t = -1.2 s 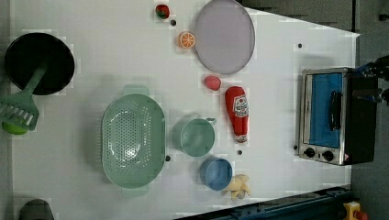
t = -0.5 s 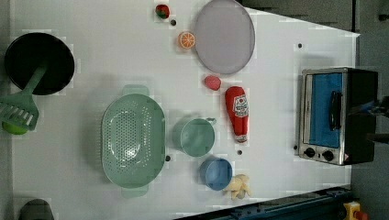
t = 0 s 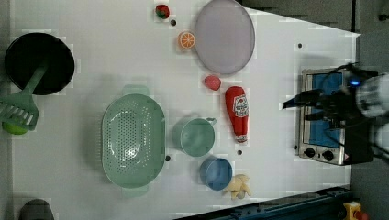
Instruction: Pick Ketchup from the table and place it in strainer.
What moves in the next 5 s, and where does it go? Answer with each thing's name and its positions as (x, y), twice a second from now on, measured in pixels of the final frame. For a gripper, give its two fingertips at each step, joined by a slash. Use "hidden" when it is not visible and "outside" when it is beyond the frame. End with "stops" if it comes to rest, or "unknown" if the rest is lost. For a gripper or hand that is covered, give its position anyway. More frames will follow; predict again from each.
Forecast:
red plush ketchup bottle: (238, 112) (238, 112) (238, 112) (239, 110) (249, 107) (274, 99) (269, 102) (216, 125) (161, 140) (137, 140) (133, 139)
black two-finger gripper: (281, 106)/(305, 118) (262, 106)/(283, 111) (240, 112)/(261, 112) (228, 119)/(246, 118) (236, 116)/(253, 116) (257, 108)/(275, 110) (249, 112)/(269, 115) (194, 135)/(215, 138) (147, 150)/(171, 152) (140, 147)/(166, 149) (205, 125)/(228, 137)

